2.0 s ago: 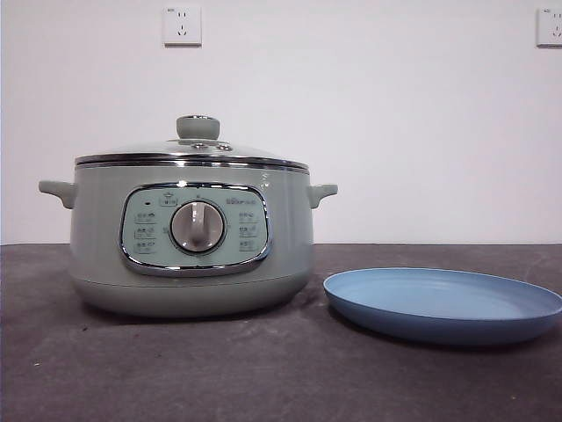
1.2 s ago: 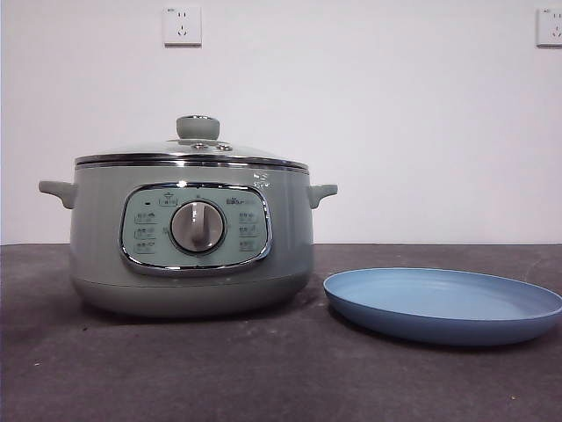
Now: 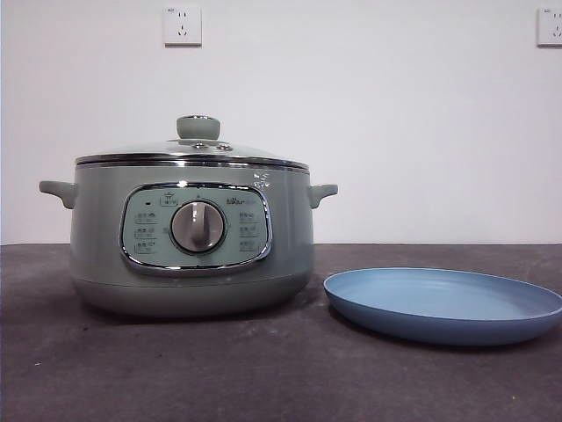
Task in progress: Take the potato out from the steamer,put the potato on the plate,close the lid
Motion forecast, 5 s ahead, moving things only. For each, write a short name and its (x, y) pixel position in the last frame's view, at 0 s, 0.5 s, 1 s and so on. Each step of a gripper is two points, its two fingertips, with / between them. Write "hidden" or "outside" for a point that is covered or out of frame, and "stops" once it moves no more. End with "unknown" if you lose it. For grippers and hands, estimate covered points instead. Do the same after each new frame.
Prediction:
glass steamer lid with green knob: (192, 149) (192, 149) (192, 149) (192, 149) (192, 148) (158, 101) (116, 42) hidden hidden hidden hidden
left gripper: outside (65, 27)/(99, 1) (151, 82)/(203, 57) (176, 137)/(229, 128) (185, 137)/(217, 133) (151, 79)/(187, 77) (107, 7)/(148, 7) outside outside outside outside
right gripper: outside outside outside outside outside outside (378, 7)/(425, 47) (205, 48)/(277, 99) (159, 159)/(236, 175) (172, 210)/(242, 218) (194, 179)/(243, 185)

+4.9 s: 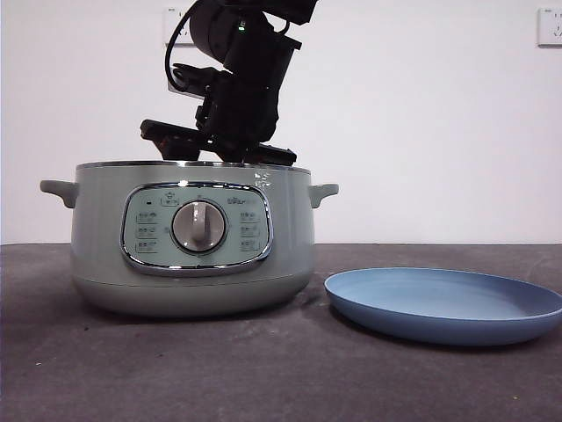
glass steamer lid with green knob: hidden hidden hidden hidden hidden hidden (77, 7) (130, 55) (171, 103) (186, 136) (189, 144)
brown potato: hidden (277, 32) (380, 55) (427, 177) (443, 268) (447, 283) stops
left gripper: outside outside outside outside outside outside outside outside (160, 78)/(197, 73) (178, 119)/(211, 115) (181, 131)/(215, 128)
right gripper: (184, 211)/(230, 216) (237, 55)/(291, 61) (348, 47)/(410, 40) (392, 169)/(456, 158) (408, 258)/(470, 251) (411, 274)/(474, 268) (406, 275)/(487, 277) (417, 148)/(500, 164) (424, 72)/(508, 98) outside outside

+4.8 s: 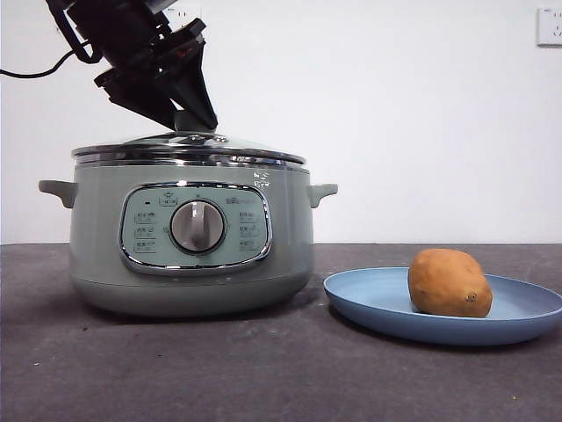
left gripper: (182, 130)/(215, 127) (180, 132)/(216, 130) (177, 129)/(218, 126) (170, 113)/(221, 104) outside outside outside outside outside outside outside

